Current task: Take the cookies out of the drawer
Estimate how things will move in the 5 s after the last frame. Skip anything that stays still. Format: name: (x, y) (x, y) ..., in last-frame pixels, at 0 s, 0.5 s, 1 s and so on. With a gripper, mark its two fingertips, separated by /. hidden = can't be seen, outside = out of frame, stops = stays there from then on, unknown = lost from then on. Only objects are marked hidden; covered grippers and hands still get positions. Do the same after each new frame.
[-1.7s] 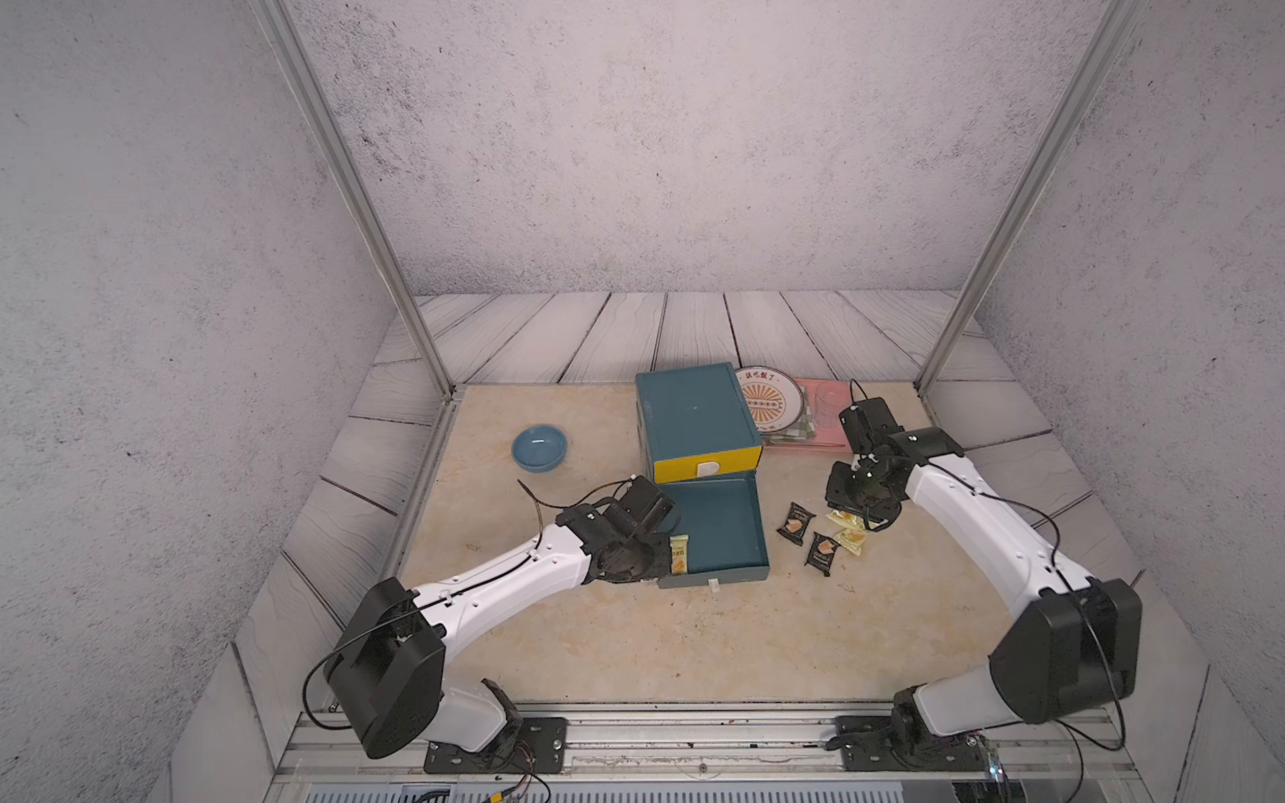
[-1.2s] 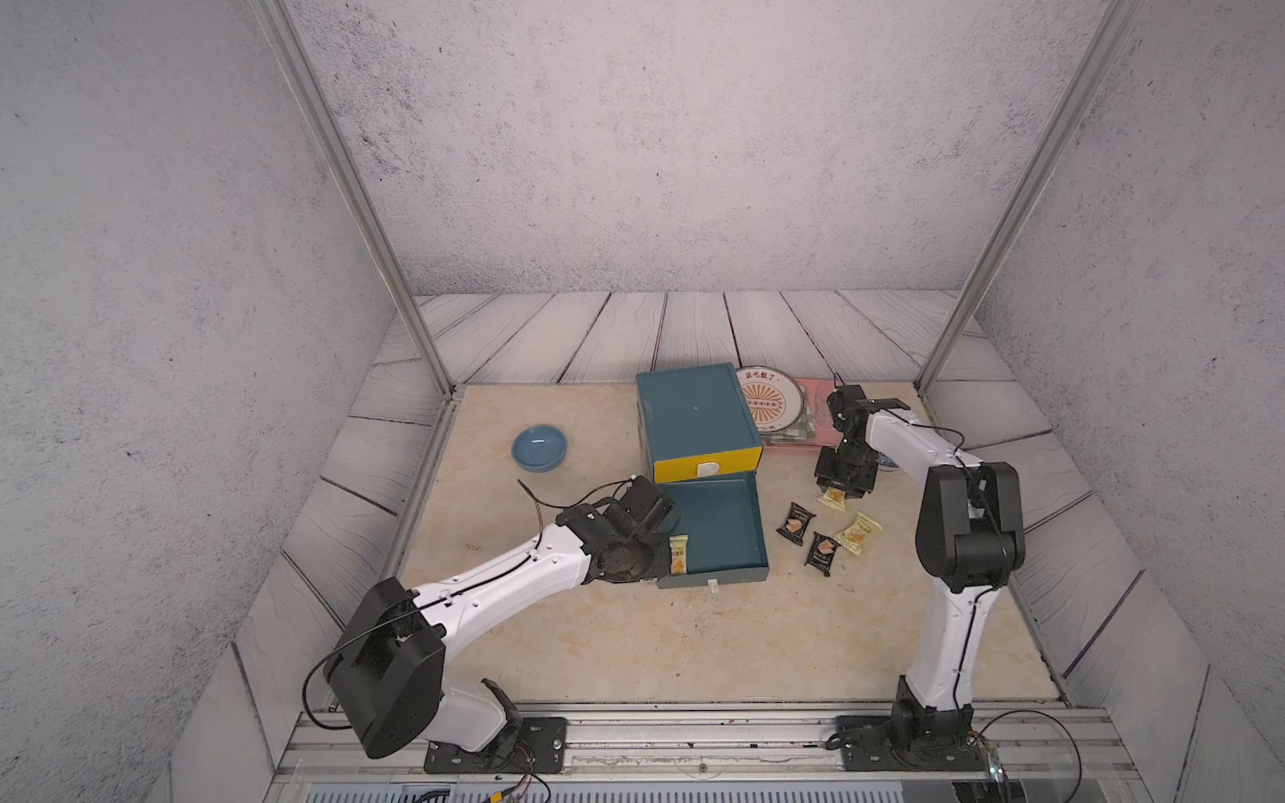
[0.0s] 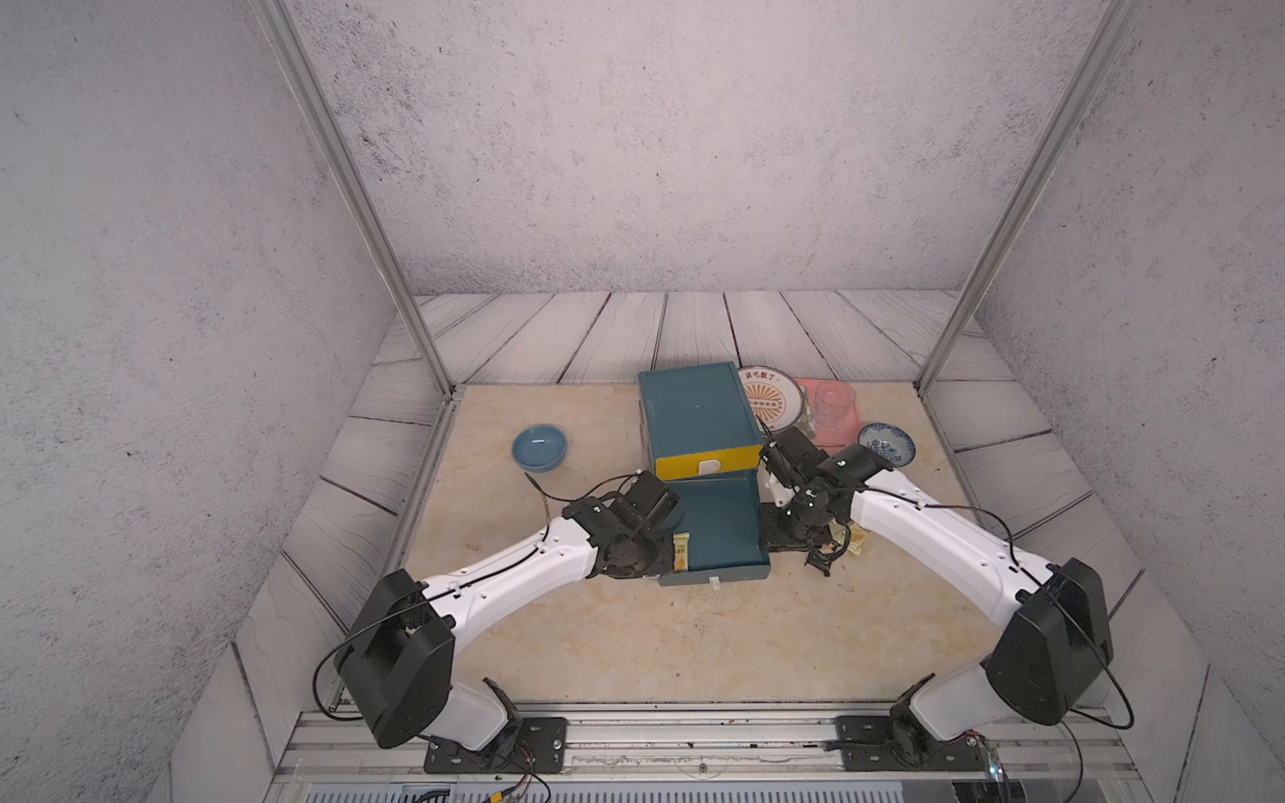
teal drawer cabinet: (699, 424) (692, 421) (685, 419) (678, 419) (670, 420) (666, 419) stops
teal drawer with white tab: (713, 528) (709, 524) (704, 520) (698, 520) (689, 521) (683, 521) (680, 520) (676, 516) stops
yellow cookie packet: (679, 552) (674, 548) (670, 544) (663, 545) (657, 548) hidden hidden (643, 541) stops
robot's left gripper: (660, 565)/(661, 565) (659, 563)/(667, 562) (623, 560)/(652, 556) (636, 542)/(666, 538) (648, 548)/(684, 546) (642, 559)/(679, 561) (640, 553)/(676, 551) (639, 534)/(672, 526) (642, 546)/(671, 542) (658, 541)/(686, 536) (642, 515)/(677, 506)
robot's right gripper: (761, 546)/(782, 546) (765, 546)/(766, 546) (760, 534)/(760, 534) (748, 538)/(748, 537) (741, 537)/(741, 537) (733, 535)/(734, 535) stops

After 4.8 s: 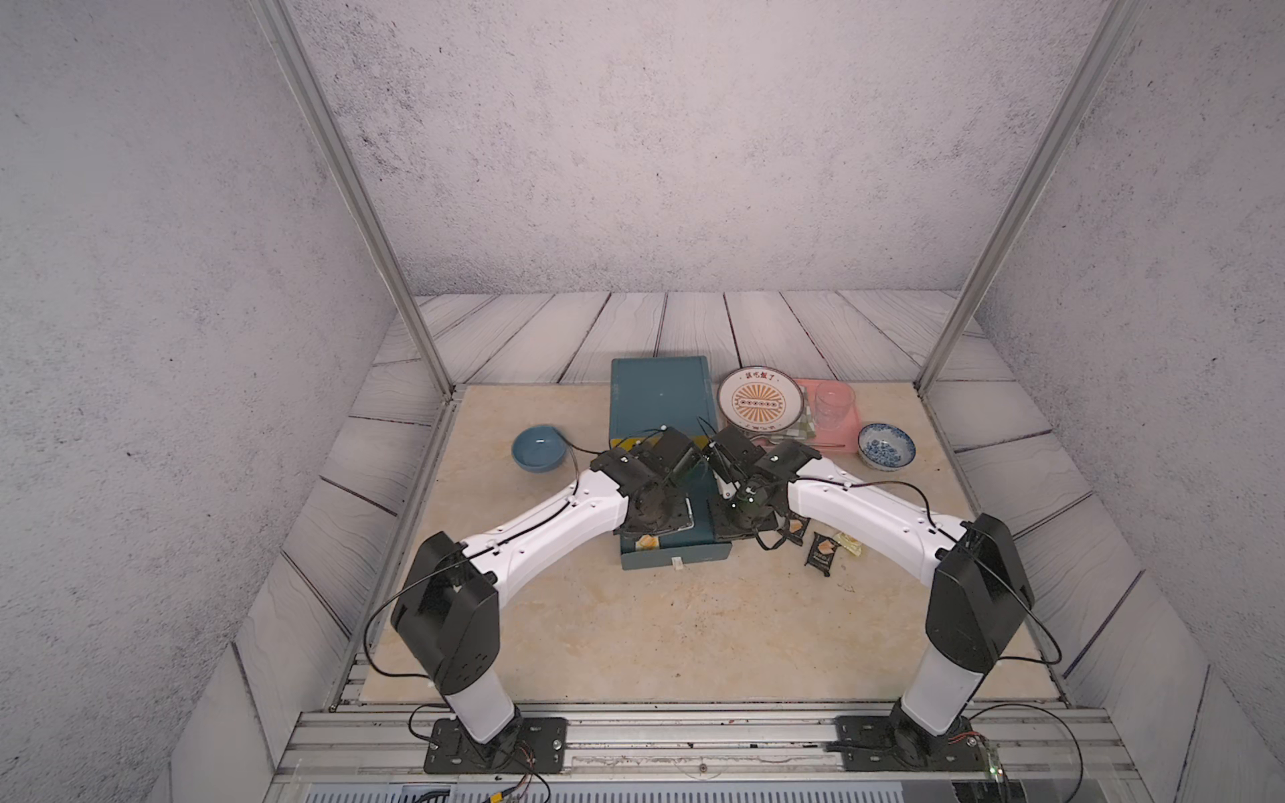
yellow cookie packet: (646, 536) hidden hidden hidden hidden (625, 534) (550, 530) (547, 590) (546, 602) stops
robot's left gripper: (646, 527)/(681, 519) (641, 534)/(675, 527) (630, 546)/(667, 540) (639, 551)/(668, 547) (644, 544)/(661, 542) (642, 506)/(661, 503) (537, 521)/(556, 512) (530, 565)/(558, 554) (542, 437)/(573, 420) (611, 387)/(641, 376) (608, 417)/(638, 411)

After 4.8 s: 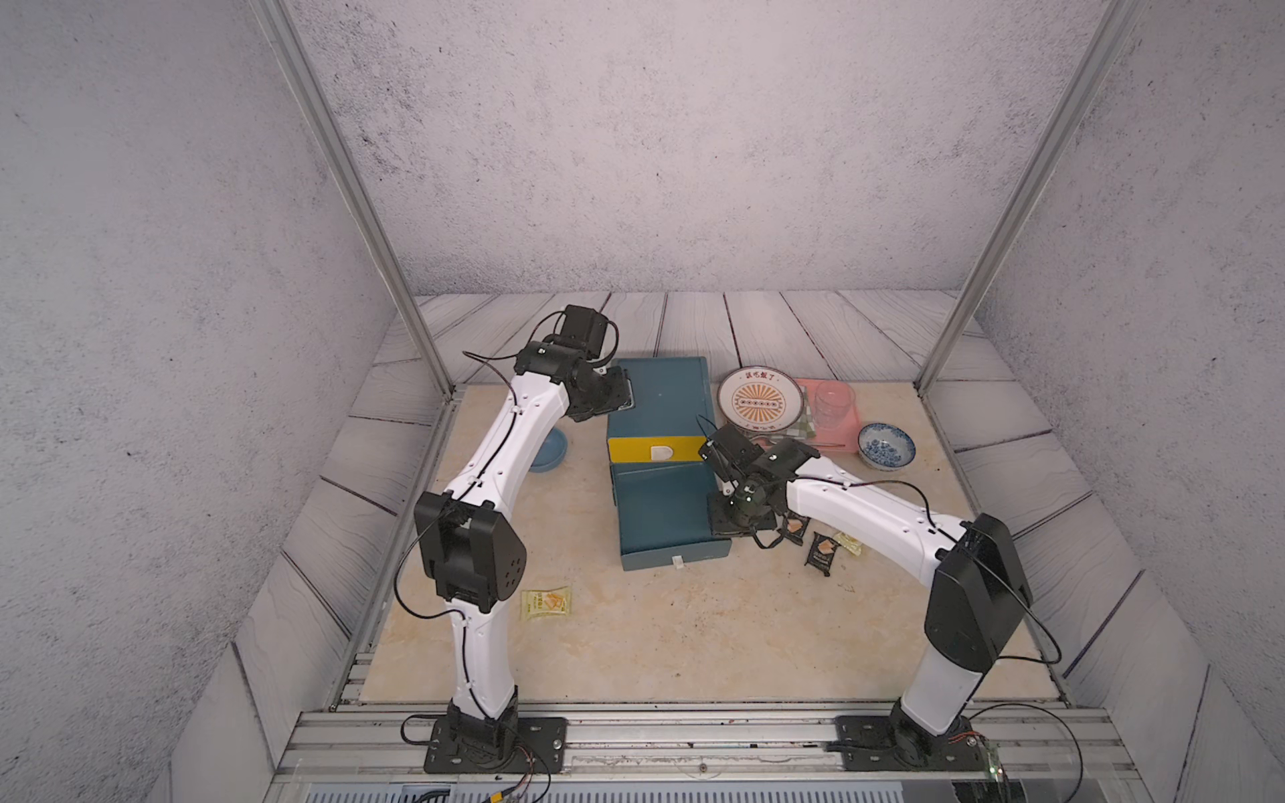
teal drawer with white tab: (669, 514) (665, 500) (671, 494) (675, 492) (675, 492) (676, 482) (679, 467) stops
robot's left gripper: (603, 408)/(633, 400) (614, 420)/(640, 414) (621, 418)/(643, 414) stops
robot's right gripper: (726, 528)/(726, 528) (720, 513)/(720, 513) (706, 490)/(728, 492) (731, 493)/(734, 494) (691, 536)/(691, 536) (688, 503)/(689, 503) (682, 466)/(683, 467) (681, 484)/(694, 490) (682, 503)/(691, 520) (689, 487)/(692, 503) (685, 479)/(687, 493)

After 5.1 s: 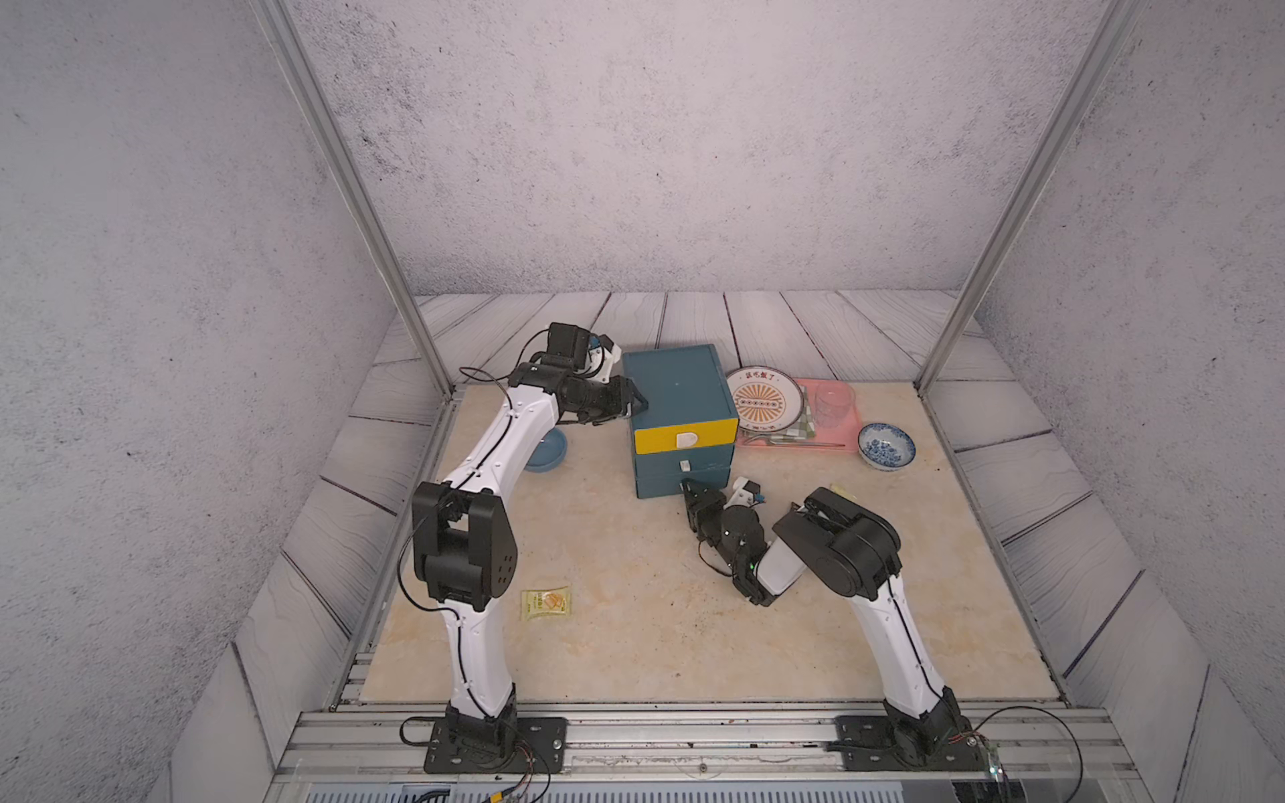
teal drawer with white tab: (683, 480) (685, 486) (689, 512) stops
green cookie packet: hidden (659, 480) (663, 520) (665, 524) stops
green cookie packet: hidden (685, 478) (691, 518) (693, 524) stops
green cookie packet: hidden (709, 474) (717, 514) (719, 518) stops
robot's left gripper: (631, 414)/(648, 410) (631, 414)/(648, 410) (631, 415)/(648, 410) (626, 418)/(649, 411) (601, 423)/(632, 411) (632, 518)/(669, 512) (634, 522)/(666, 515) (638, 526)/(666, 518) (638, 536)/(661, 530) (640, 546)/(652, 544) (642, 545)/(653, 543)
robot's right gripper: (685, 481)/(686, 492) (689, 498)/(689, 499) (693, 545)/(693, 546) (698, 548)/(701, 563) (716, 503)/(727, 521) (745, 516)/(769, 521) (724, 504)/(746, 505) (691, 522)/(715, 520) (689, 523)/(712, 522) (689, 524)/(712, 523) (687, 536)/(712, 533)

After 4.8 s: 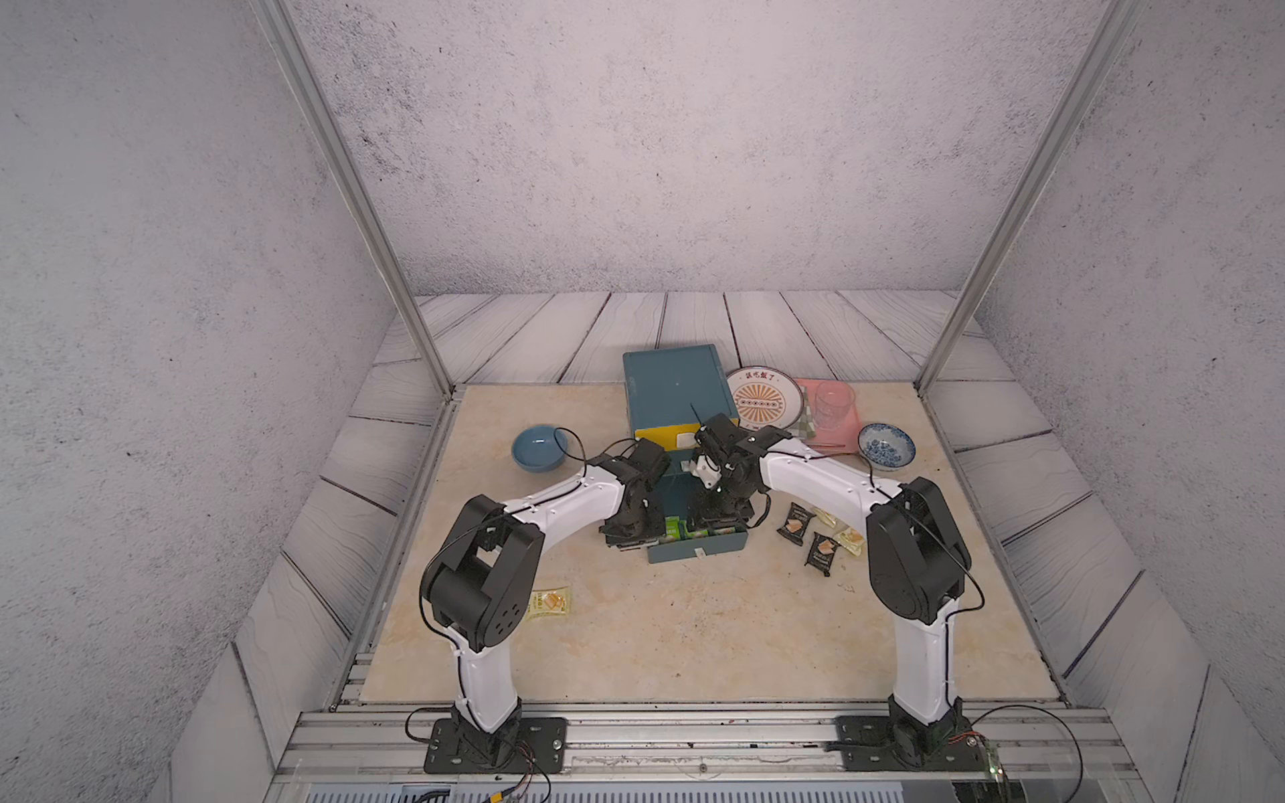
green cookie packet: (697, 528) (697, 528) (697, 528) (697, 528) (697, 528) (698, 529) (699, 530) (699, 530) (699, 529) (702, 520) (712, 503)
robot's right gripper: (687, 530)/(711, 528) (686, 539)/(715, 533) (690, 536)/(724, 527) (696, 527)/(729, 519) (687, 529)/(719, 523) (682, 539)/(710, 532) (683, 541)/(708, 535) (687, 539)/(705, 534) (687, 527)/(704, 523) (690, 514)/(706, 511) (697, 494)/(712, 492)

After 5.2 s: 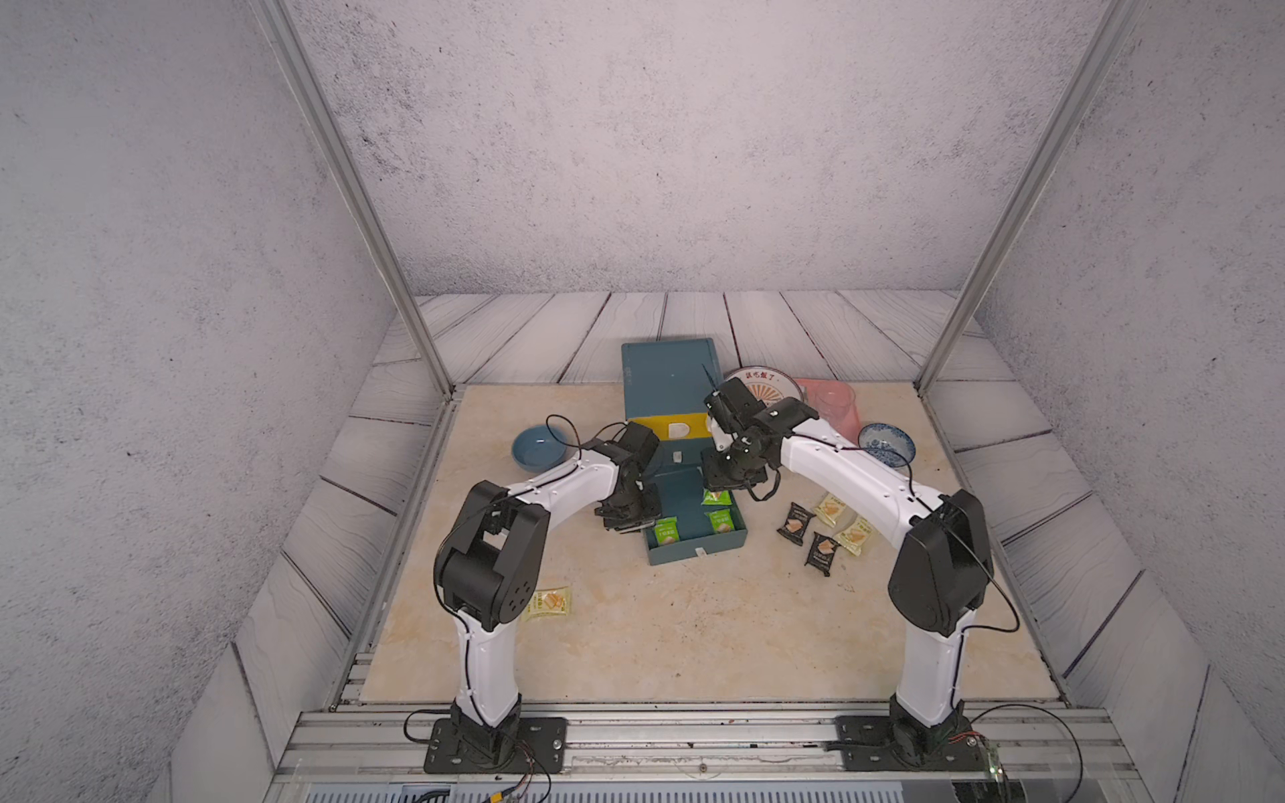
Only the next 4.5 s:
green cookie packet: (717, 496) (789, 518) (781, 564) stops
robot's left gripper: (640, 529)/(651, 526) (631, 521)/(652, 515) (628, 510)/(654, 503) (621, 499)/(648, 490) (620, 498)/(648, 489) (624, 496)/(651, 487) (641, 496)/(668, 487) (651, 498)/(681, 491) (644, 519)/(676, 518) (641, 528)/(671, 529)
robot's right gripper: (706, 484)/(722, 482) (777, 506)/(793, 507) (768, 556)/(793, 559) (752, 517)/(779, 519) (730, 509)/(753, 508) (726, 513)/(739, 513) (729, 507)/(729, 507) stops

